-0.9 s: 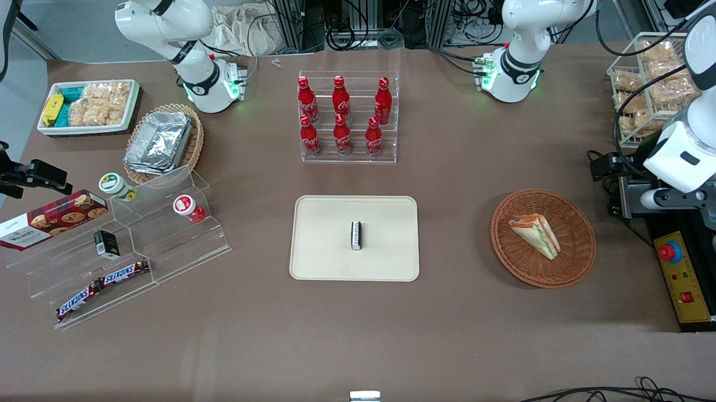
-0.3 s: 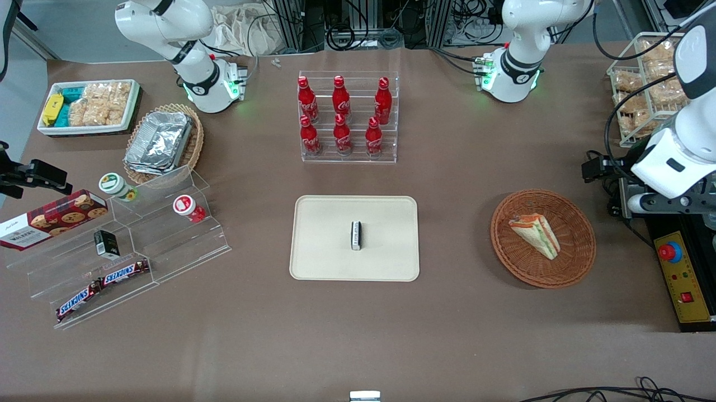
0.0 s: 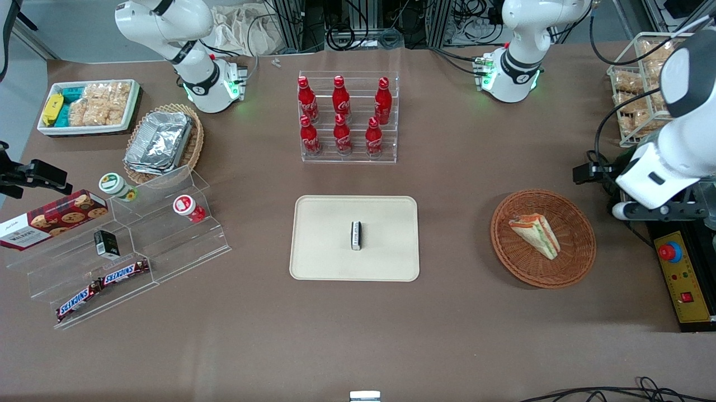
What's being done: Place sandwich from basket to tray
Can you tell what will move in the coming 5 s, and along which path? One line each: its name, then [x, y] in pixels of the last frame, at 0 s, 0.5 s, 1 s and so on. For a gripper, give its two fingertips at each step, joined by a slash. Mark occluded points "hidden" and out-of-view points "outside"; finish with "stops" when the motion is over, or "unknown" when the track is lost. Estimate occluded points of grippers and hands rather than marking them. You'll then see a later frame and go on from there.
wrapped triangular sandwich: [537, 234] [537, 234] [537, 234] [537, 234] [537, 234] [541, 227] [544, 209] [516, 202] [472, 214] [428, 225] [402, 230]
gripper: [576, 186]/[619, 186] [552, 208]/[589, 202] [540, 229]/[569, 215] [529, 238]/[553, 222] [532, 240]/[550, 226] [536, 231]/[543, 226] [549, 205]/[555, 202] [500, 189]/[507, 187] [426, 207]/[431, 207] [404, 227]/[410, 227] [396, 227]/[404, 227]

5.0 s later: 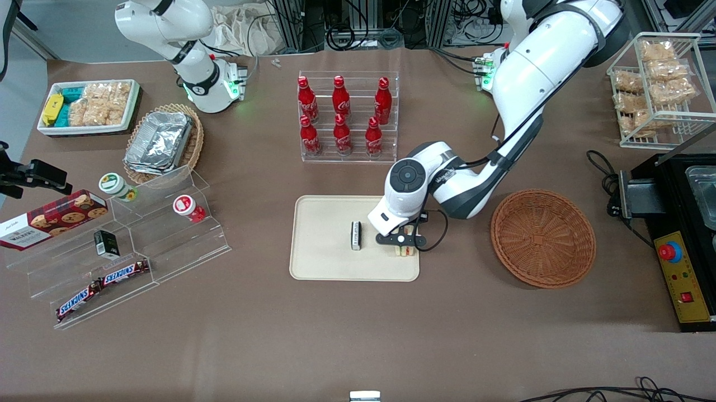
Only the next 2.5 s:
gripper: [396, 227]/[404, 227] [387, 225]/[412, 227] [409, 224]/[444, 222] [469, 201]/[510, 197] [522, 196]/[567, 189] [567, 183]/[614, 180]

